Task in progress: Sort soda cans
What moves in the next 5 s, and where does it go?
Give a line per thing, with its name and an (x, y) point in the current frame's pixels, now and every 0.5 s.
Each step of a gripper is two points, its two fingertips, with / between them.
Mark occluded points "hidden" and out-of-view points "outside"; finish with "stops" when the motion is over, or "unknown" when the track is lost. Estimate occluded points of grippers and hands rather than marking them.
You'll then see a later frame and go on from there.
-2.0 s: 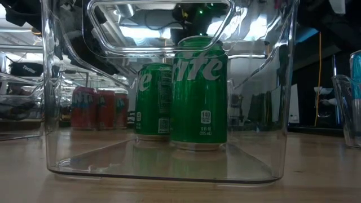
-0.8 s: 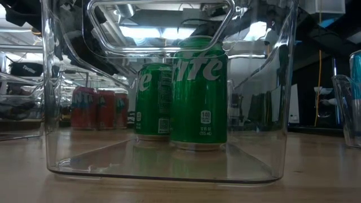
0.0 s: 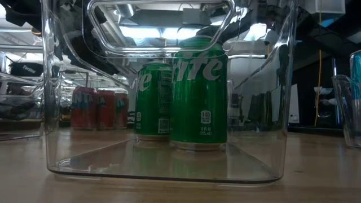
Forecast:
green Sprite can: hidden hidden (169, 80) (169, 62) (163, 41) (152, 17) (147, 19) (145, 37) (143, 55) (142, 60) (140, 65)
robot's right gripper: (179, 111)/(171, 106) (177, 105)/(169, 100) (173, 90)/(163, 86) (170, 66)/(158, 62) (169, 27)/(151, 23) outside outside (155, 10)/(120, 7) (157, 45)/(120, 41) (152, 60)/(116, 57) (146, 63)/(119, 66)

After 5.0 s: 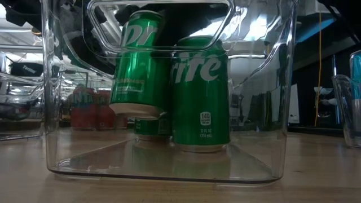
green Sprite can: (140, 65) (138, 67) (137, 59) (141, 80) (140, 86) (138, 92) (138, 96) stops
green Sprite can: (200, 94) (192, 92) stops
clear plastic bin: (168, 89) (146, 89) (137, 89) (132, 89) (131, 89) stops
robot's left gripper: (118, 74)/(114, 75) (118, 74)/(114, 75) (118, 74)/(114, 75) (118, 74)/(113, 75) (118, 74)/(113, 76) (117, 75)/(113, 76) (117, 72)/(113, 73) (122, 66)/(122, 66) (121, 58)/(124, 58) (106, 53)/(108, 53) (88, 69)/(95, 68)
robot's right gripper: (146, 63)/(119, 66) (136, 59)/(124, 70) (132, 41)/(123, 55) (134, 70)/(124, 77) (133, 75)/(118, 79) (139, 21)/(118, 30) (192, 49)/(169, 39) (223, 40)/(204, 25) (227, 70)/(222, 50) (203, 55)/(206, 33) (202, 49)/(207, 28)

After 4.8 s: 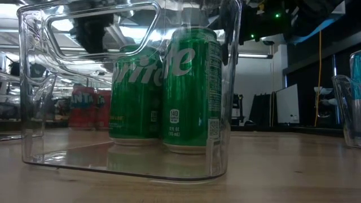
red Fanta can: (83, 108) (83, 108) (83, 108) (84, 108) (85, 108) (85, 108) (86, 108) (86, 108) (86, 108) (83, 103) (86, 59)
robot's left gripper: (94, 58)/(100, 58) (83, 75)/(91, 75) (79, 86)/(86, 87) (80, 93)/(87, 93) (81, 94)/(88, 95) (81, 95)/(89, 95) (81, 98)/(90, 99) (82, 101)/(93, 103) (80, 102)/(89, 104) (77, 97)/(84, 98) (79, 58)/(87, 55)

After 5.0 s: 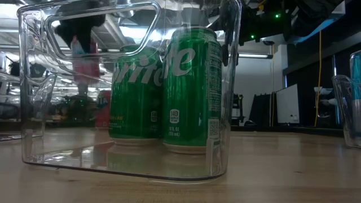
red Fanta can: (86, 59) (76, 27) (38, 16) (17, 27) (0, 40) hidden hidden hidden hidden hidden hidden
robot's left gripper: (79, 58)/(87, 55) (71, 32)/(75, 20) (38, 13)/outside outside outside outside outside outside outside (24, 57)/(21, 46) (62, 63)/(69, 58)

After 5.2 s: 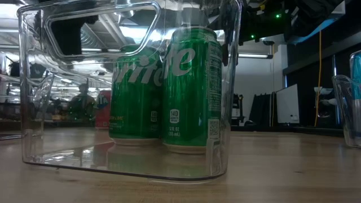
red Fanta can: (105, 109) (105, 109) (105, 109) (105, 109) (105, 109) (105, 109) (105, 109) (105, 109) (105, 109) (105, 109) (104, 93)
robot's left gripper: (71, 65)/(78, 60) (103, 60)/(106, 50) (110, 60)/(118, 51) (124, 56)/(133, 50) (112, 66)/(124, 64) (108, 73)/(122, 72) (103, 90)/(118, 91) (102, 97)/(117, 100) (102, 104)/(116, 107) (103, 104)/(113, 107) (101, 93)/(110, 95)

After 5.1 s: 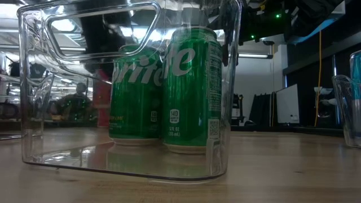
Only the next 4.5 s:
red Fanta can: (104, 89) (98, 51) (51, 31) (5, 11) (2, 39) (0, 68) hidden hidden hidden hidden
robot's left gripper: (103, 83)/(112, 84) (100, 52)/(107, 46) (79, 37)/(81, 19) (35, 16)/outside outside outside outside outside outside outside

